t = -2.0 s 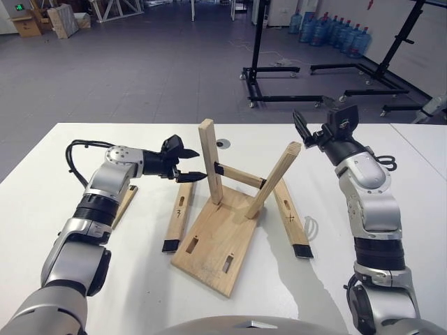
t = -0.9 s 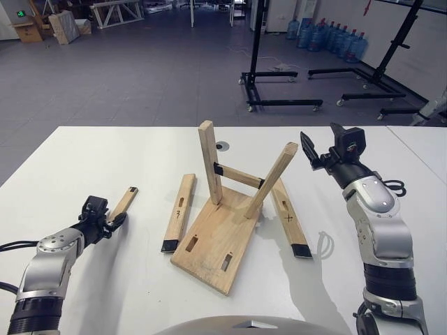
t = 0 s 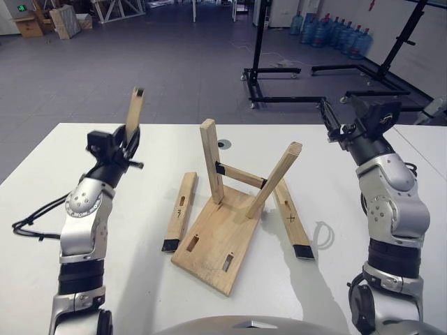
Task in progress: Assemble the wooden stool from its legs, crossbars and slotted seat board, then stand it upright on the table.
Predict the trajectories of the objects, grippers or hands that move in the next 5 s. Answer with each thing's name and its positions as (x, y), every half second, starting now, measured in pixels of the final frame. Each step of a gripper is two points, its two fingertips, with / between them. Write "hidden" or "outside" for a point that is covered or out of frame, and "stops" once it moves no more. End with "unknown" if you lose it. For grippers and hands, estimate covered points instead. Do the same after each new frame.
wooden stool seat with two legs and crossbar: (229, 208) (229, 208) (230, 208) (230, 207) (230, 207) (233, 206) (234, 205) (235, 206) (233, 197) (229, 185) (225, 184)
short wooden crossbar: (133, 119) (225, 107) (229, 125) (231, 132) (240, 138) (279, 123) (334, 134) (328, 181) (317, 180) (315, 172) (310, 173)
left gripper: (126, 125)/(138, 127) (212, 111)/(223, 120) (217, 128)/(227, 138) (218, 134)/(228, 145) (227, 141)/(237, 152) (220, 149)/(233, 163) (228, 179)/(239, 194) (257, 201)/(264, 215) (254, 186)/(263, 196) (241, 167)/(253, 175) (234, 164)/(247, 171)
right gripper: (322, 98)/(351, 96) (271, 95)/(284, 99) (249, 109)/(262, 113) (250, 114)/(261, 117) (248, 119)/(257, 120) (294, 100)/(306, 101) (352, 110)/(365, 111) (337, 160)/(349, 161) (324, 161)/(335, 161) (322, 154)/(333, 155) (313, 157)/(324, 158)

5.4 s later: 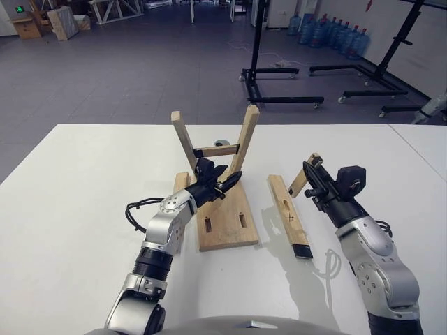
short wooden crossbar: (305, 176) (304, 187) stops
left gripper: (228, 165)/(242, 172) (228, 151)/(244, 158) (222, 143)/(237, 151) (220, 144)/(236, 151) (218, 144)/(234, 152) (216, 145)/(233, 152) (216, 147)/(233, 154) (216, 149)/(233, 156) (212, 151)/(229, 158) (211, 155)/(228, 160) (213, 156)/(229, 162)
right gripper: (304, 162)/(315, 162) (302, 172)/(314, 173) (300, 175)/(312, 177) (301, 174)/(312, 175) (302, 172)/(313, 173) (303, 171)/(314, 172) (299, 183)/(311, 183) (298, 183)/(312, 183) (311, 139)/(329, 138) (314, 110)/(334, 106) (300, 144)/(315, 142)

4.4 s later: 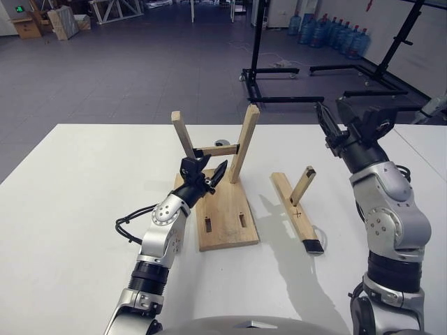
short wooden crossbar: (302, 186) (302, 188) (302, 189) (298, 188) (300, 184) (302, 183) (364, 68) (292, 117) (265, 141) (257, 149) (245, 149)
wooden leg marked 4: (297, 213) (297, 213) (298, 213) (295, 213) (295, 209) (298, 207) (304, 80) (238, 131) (215, 157) (212, 167) (209, 172)
left gripper: (211, 154)/(228, 160) (213, 156)/(229, 162) (211, 158)/(227, 164) (214, 167)/(230, 173) (216, 169)/(232, 175) (206, 165)/(222, 168) (219, 154)/(226, 160) (222, 154)/(222, 160) (215, 151)/(221, 151) (210, 149)/(217, 147) (203, 148)/(210, 147)
right gripper: (317, 103)/(338, 99) (303, 138)/(319, 135) (330, 139)/(349, 140) (301, 210)/(330, 207) (287, 222)/(314, 217) (295, 219)/(313, 217) (303, 126)/(324, 124) (254, 177)/(266, 167) (239, 199)/(249, 186) (235, 206)/(245, 191) (240, 211)/(248, 196)

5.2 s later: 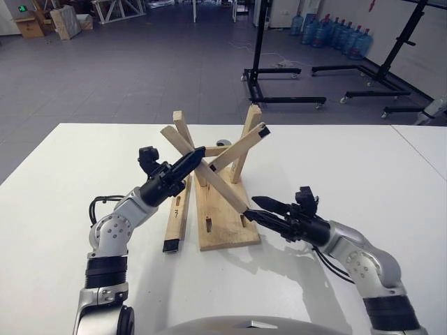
short wooden crossbar: (239, 149) (233, 164) (228, 176) (228, 179) (226, 184) (230, 189) (231, 196) stops
wooden leg marked 4: (207, 173) (200, 181) (193, 187) (191, 186) (189, 188) (193, 191) (193, 198) stops
wooden leg marked 3: (177, 212) (177, 212) (177, 212) (177, 212) (177, 212) (177, 212) (177, 212) (177, 212) (171, 209) (163, 204) (155, 200)
left gripper: (199, 149)/(205, 147) (199, 158)/(205, 164) (199, 166)/(204, 177) (199, 165)/(203, 177) (200, 170)/(202, 182) (204, 175)/(207, 192) (199, 185)/(205, 209) (179, 194)/(193, 212) (165, 199)/(183, 211) (155, 203)/(173, 209) (144, 208)/(163, 208)
right gripper: (244, 213)/(251, 198) (265, 208)/(273, 196) (281, 206)/(289, 197) (278, 216)/(286, 206) (272, 219)/(281, 208) (270, 221)/(278, 209) (270, 219)/(277, 209) (271, 224)/(280, 214) (272, 222)/(281, 212) (273, 217)/(283, 208) (274, 212)/(285, 204)

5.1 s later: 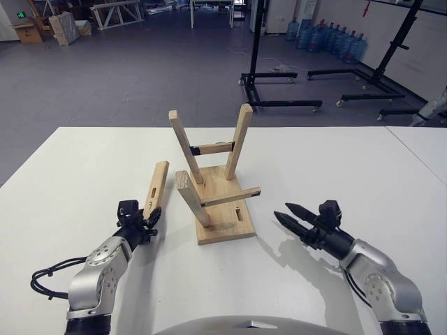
short wooden crossbar: (230, 197) (234, 198) (236, 200) (237, 200) (239, 200) (240, 200) (240, 201) (234, 203) (226, 203) (222, 197) (225, 203)
wooden leg marked 4: (193, 200) (196, 200) (198, 201) (198, 201) (200, 202) (201, 203) (202, 203) (194, 203) (184, 199) (182, 192) (184, 199)
wooden leg marked 3: (154, 199) (180, 150) (213, 139) (234, 148) (236, 149) (235, 151) (236, 151) (259, 174) (279, 196) (270, 196) (265, 199)
left gripper: (142, 209)/(161, 207) (164, 166)/(181, 171) (190, 156)/(202, 166) (207, 163)/(217, 174) (210, 166)/(219, 177) (208, 167)/(217, 179) (210, 167)/(219, 179) (189, 167)/(198, 176) (169, 168)/(178, 173) (173, 171)/(184, 177) (183, 176)/(196, 181)
right gripper: (274, 211)/(285, 203) (272, 157)/(279, 150) (250, 132)/(257, 129) (229, 131)/(237, 133) (226, 137)/(234, 138) (238, 140)/(233, 137) (237, 141)/(234, 138) (258, 167)/(257, 159) (276, 195)/(276, 181) (263, 205)/(264, 185) (258, 209)/(257, 188)

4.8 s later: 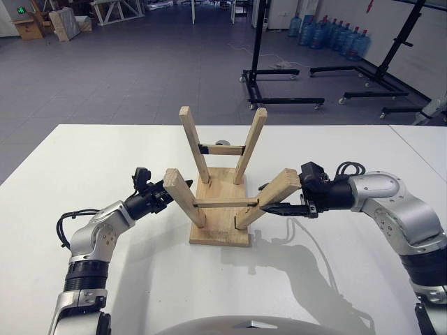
wooden stool seat with two legs and crossbar: (221, 184) (221, 184) (219, 181) (218, 182) (216, 187) (215, 188) (214, 188) (213, 184) (212, 181) stops
short wooden crossbar: (226, 203) (223, 204) (227, 200) (231, 201) (243, 204) (246, 205) (242, 205) (239, 199) (241, 195) (245, 194) (251, 189)
wooden leg marked 4: (185, 198) (182, 200) (187, 199) (191, 202) (206, 212) (211, 215) (205, 211) (204, 205) (207, 202) (215, 205) (227, 203)
wooden leg marked 3: (267, 199) (263, 200) (266, 194) (269, 193) (278, 190) (279, 189) (275, 189) (272, 184) (272, 179) (273, 177) (275, 171)
left gripper: (179, 177)/(193, 181) (190, 174)/(202, 181) (194, 177)/(206, 183) (198, 179)/(211, 182) (212, 188)/(228, 189) (212, 190)/(229, 189) (197, 186)/(213, 184) (184, 175)/(202, 175) (175, 159)/(194, 164) (184, 150)/(203, 161) (199, 158)/(219, 172)
right gripper: (259, 208)/(258, 188) (256, 209)/(254, 189) (258, 208)/(260, 186) (281, 187)/(286, 164) (299, 144)/(313, 118) (251, 164)/(266, 135) (235, 190)/(242, 166) (289, 131)/(306, 113) (336, 89)/(360, 79) (316, 114)/(336, 108) (308, 117)/(325, 110)

